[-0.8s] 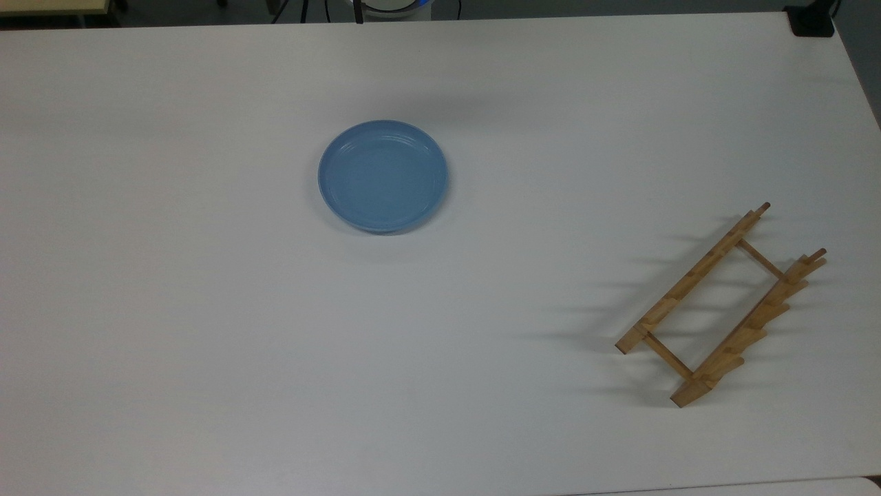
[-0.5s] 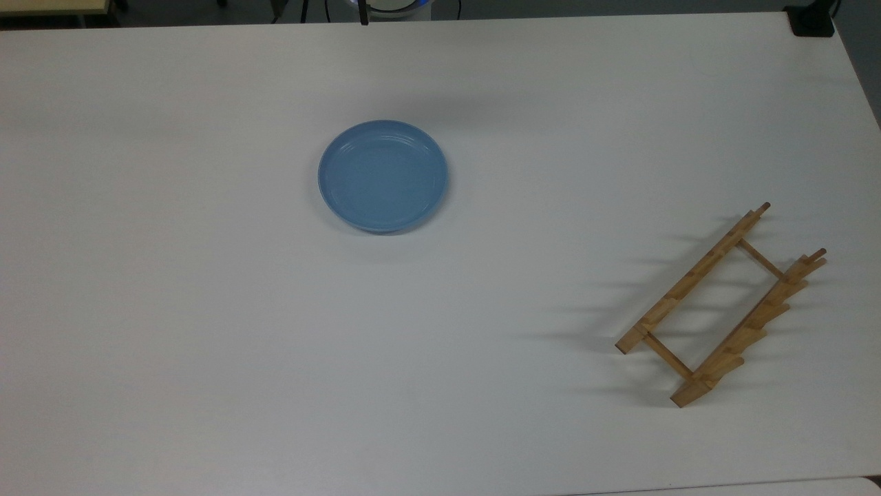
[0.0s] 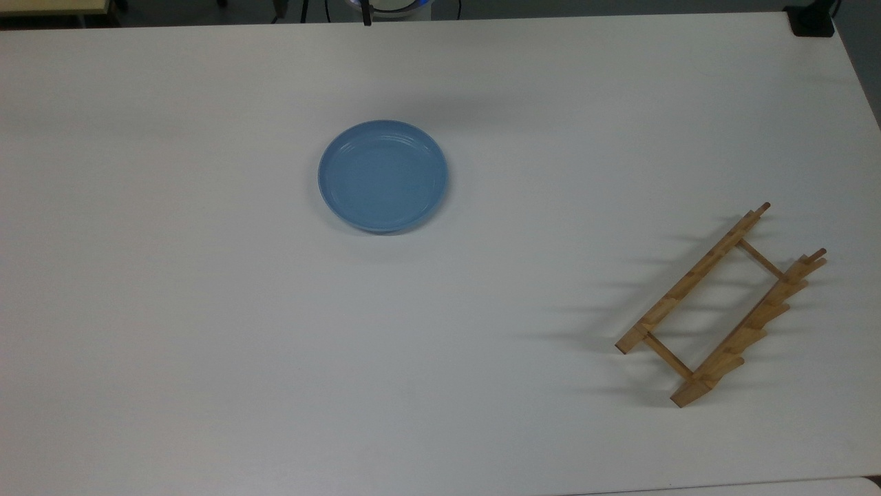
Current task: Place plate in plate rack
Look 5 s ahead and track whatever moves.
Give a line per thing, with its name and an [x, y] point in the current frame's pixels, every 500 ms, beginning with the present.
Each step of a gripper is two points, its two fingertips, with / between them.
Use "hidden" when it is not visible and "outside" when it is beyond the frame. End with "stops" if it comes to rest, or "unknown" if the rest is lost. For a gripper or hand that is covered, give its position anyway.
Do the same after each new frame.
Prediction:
blue plate: [383, 176] [383, 176] [383, 176] [383, 176] [383, 176] [383, 178] [388, 177] [452, 150] [583, 114] [720, 109] [795, 157]
gripper: [287, 14]/[364, 22] [272, 11]/outside [275, 89]/[340, 76] [288, 150]/[344, 144] [294, 172]/[343, 170] [317, 176]/[324, 176] [316, 179]/[319, 179] [344, 133]/[347, 133] [494, 75]/[498, 75] [640, 48]/[644, 49] [713, 114]/[716, 116]

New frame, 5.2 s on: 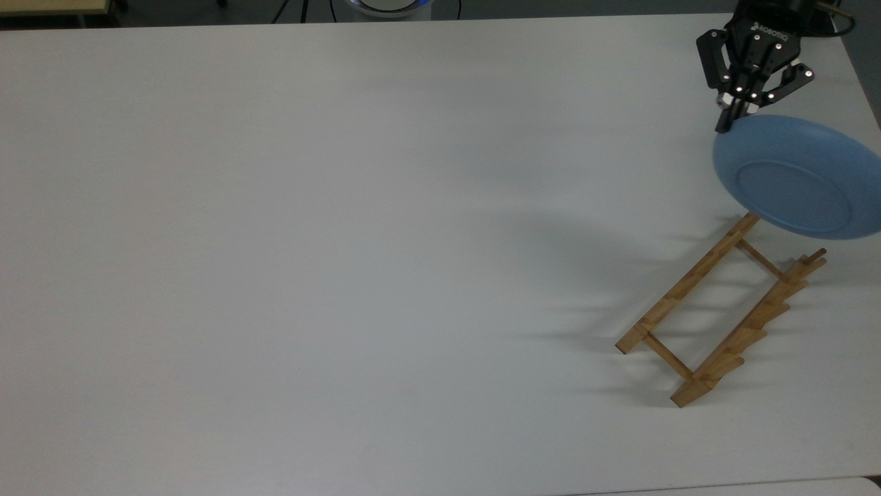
blue plate: [805, 176] [836, 160] [818, 182] [808, 198] [803, 210] [794, 225] [786, 240] stops
gripper: [724, 132]/[727, 133] [753, 120]/[756, 121] [735, 141]/[739, 142] [727, 158]/[731, 160] [725, 173]/[729, 174] [718, 177]/[729, 182] [704, 153]/[770, 177] [692, 63]/[768, 93] outside outside outside

